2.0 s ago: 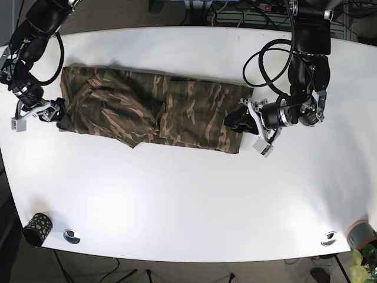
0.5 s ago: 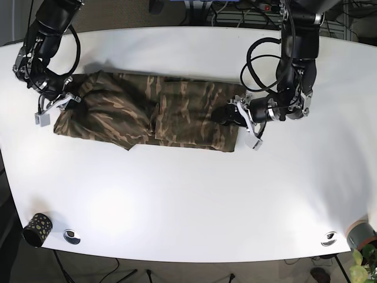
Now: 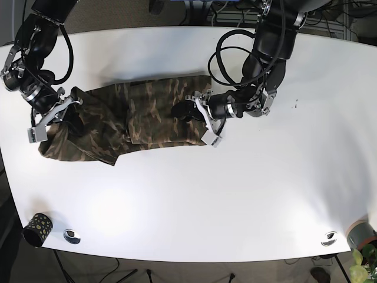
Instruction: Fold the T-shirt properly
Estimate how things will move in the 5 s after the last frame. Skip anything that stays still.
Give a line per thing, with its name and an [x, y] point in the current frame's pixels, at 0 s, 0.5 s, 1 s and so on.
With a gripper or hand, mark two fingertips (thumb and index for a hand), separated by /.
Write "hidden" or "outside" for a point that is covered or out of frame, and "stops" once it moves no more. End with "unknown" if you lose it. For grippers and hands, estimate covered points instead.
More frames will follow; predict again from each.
camouflage T-shirt: [127, 119] [153, 116] [163, 116] [173, 116] [177, 117] [177, 118] [176, 120] [176, 120] [178, 118] [180, 116] [181, 116]
robot's left gripper: [183, 119]/[178, 116] [173, 117]/[168, 115] [175, 118]/[170, 116] [203, 121]/[197, 118] [201, 111]/[196, 107] [202, 111]/[197, 108] [207, 121]/[202, 118] [248, 137]/[243, 133] [276, 142]/[270, 138] [275, 141]/[269, 137] [259, 125]/[254, 121]
robot's right gripper: [79, 132]/[77, 132] [124, 125]/[122, 125] [153, 126]/[151, 127] [161, 130]/[159, 130] [167, 131]/[165, 131] [195, 123]/[181, 130] [202, 123]/[173, 140] [200, 91]/[173, 111] [212, 77]/[187, 97] [209, 98]/[184, 122] [204, 140]/[195, 146]

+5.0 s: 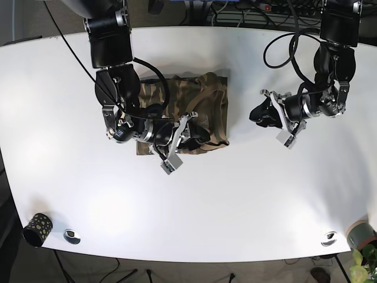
camouflage T-shirt: [181, 116] [179, 116] [179, 116] [178, 115] [182, 113] [190, 110] [205, 107] [217, 106] [228, 105] [239, 105] [260, 115]
dusty pink T-shirt: hidden hidden hidden hidden hidden hidden [295, 278] [286, 279] [276, 279] [266, 279] [263, 279]
robot's left gripper: [259, 125]/[254, 121] [247, 132]/[241, 127] [190, 122]/[185, 115] [194, 105]/[190, 99] [227, 109]/[223, 102] [210, 105]/[206, 97] [205, 110]/[201, 102] [209, 121]/[203, 114] [233, 135]/[225, 131] [246, 132]/[225, 123] [247, 120]/[228, 112]
robot's right gripper: [204, 140]/[195, 146] [192, 148]/[184, 152] [150, 156]/[142, 160] [141, 140]/[133, 142] [126, 142]/[117, 144] [125, 151]/[115, 155] [150, 110]/[141, 117] [195, 84]/[187, 93] [216, 90]/[208, 99] [169, 109]/[160, 115] [164, 108]/[154, 113]

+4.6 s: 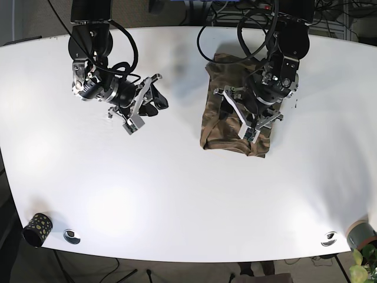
camouflage T-shirt: [241, 105] [265, 117] [290, 129] [343, 118] [376, 103] [376, 99] stops
dusty pink T-shirt: [264, 279] [263, 279] [263, 279] [267, 280] [272, 281] hidden [256, 280] [243, 279] hidden [187, 209] [184, 197]
hand on the left: outside outside outside outside outside outside outside outside outside [103, 263]/[96, 261] [103, 236]/[99, 233]
hand on the right: outside outside outside outside outside outside outside outside outside [185, 264]/[184, 250] [283, 209]/[294, 193]
robot's left gripper: [246, 130]/[225, 122] [249, 122]/[231, 115] [296, 137]/[280, 132] [349, 129]/[334, 123] outside/[372, 108] outside/[371, 135] [352, 170]/[333, 167] [299, 136]/[277, 131] [288, 90]/[265, 86] [280, 27]/[257, 23] outside
robot's right gripper: [164, 108]/[155, 114] [163, 109]/[154, 115] [163, 114]/[154, 120] [163, 115]/[154, 121] [164, 118]/[154, 124] [157, 122]/[148, 128] [140, 147]/[129, 153] [114, 129]/[103, 133] [115, 83]/[104, 87] [113, 26]/[102, 30] outside

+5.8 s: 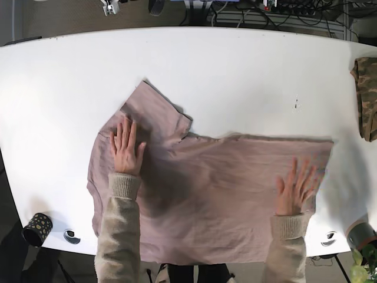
dusty pink T-shirt: [197, 192] [194, 171] [191, 151] stops
hand on the left: [144, 143]/[134, 121] [144, 180]/[131, 161] [145, 217]/[127, 200] [140, 229]/[122, 214] [136, 216]/[117, 200] [136, 239]/[118, 228] outside outside outside outside outside
hand on the right: [279, 178]/[295, 159] [273, 194]/[288, 176] [266, 210]/[280, 193] [260, 222]/[276, 208] [272, 215]/[290, 201] [309, 198]/[329, 189] outside outside outside outside outside
robot's left gripper: outside outside [280, 8]/[260, 5] [286, 29]/[263, 25] [290, 46]/[262, 45] [290, 56]/[263, 55] [289, 63]/[262, 62] [292, 68]/[265, 66] [296, 66]/[270, 66] [323, 77]/[305, 83] [336, 70]/[323, 80]
robot's right gripper: [132, 2]/[124, 3] outside outside [91, 20]/[81, 22] [77, 53]/[61, 55] [85, 52]/[68, 53] [109, 52]/[93, 52] [131, 43]/[115, 45] [133, 45]/[127, 46] [131, 44]/[130, 44] [131, 44]/[130, 44]

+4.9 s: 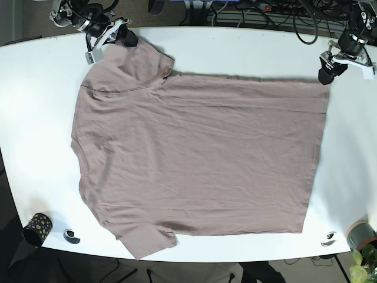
dusty pink T-shirt: [192, 151] [192, 151] [192, 151] [192, 151] [192, 149] [193, 131] [192, 131] [192, 142] [192, 153] [192, 158] [192, 158]
robot's left gripper: [340, 71]/[326, 80] [336, 72]/[324, 83] [331, 85]/[320, 96] [321, 91]/[320, 92] [323, 89]/[323, 89] [323, 67]/[322, 67] [323, 94]/[322, 94] [320, 121]/[320, 121] [321, 141]/[321, 141] [322, 148]/[322, 148] [322, 151]/[320, 152]
robot's right gripper: [131, 44]/[130, 44] [131, 44]/[130, 44] [131, 44]/[130, 44] [130, 47]/[129, 47] [114, 45]/[113, 45] [120, 23]/[120, 23] [106, 56]/[105, 56] [102, 95]/[101, 95] [103, 125]/[102, 125] [97, 145]/[96, 145] [101, 150]/[99, 150]

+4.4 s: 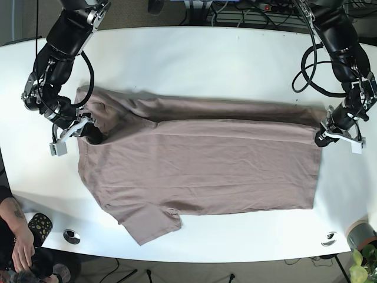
dusty pink T-shirt: [192, 158] [192, 158] [192, 158] [192, 158] [192, 158] [192, 154] [192, 148] [194, 132] [197, 108] [199, 100] [199, 100]
robot's left gripper: [323, 147]/[323, 147] [322, 150]/[321, 150] [329, 148]/[307, 157] [333, 143]/[309, 140] [336, 133]/[313, 129] [333, 125]/[312, 122] [325, 125]/[324, 125] [335, 99]/[334, 98] [339, 70]/[338, 70] [346, 71]/[330, 66] [349, 89]/[331, 83]
robot's right gripper: [97, 142]/[97, 142] [99, 149]/[98, 149] [100, 145]/[75, 145] [84, 112]/[57, 114] [95, 99]/[69, 101] [91, 103]/[79, 103] [86, 99]/[85, 99] [82, 73]/[81, 74] [80, 45]/[79, 45] [83, 48]/[60, 51] [79, 61]/[55, 64]

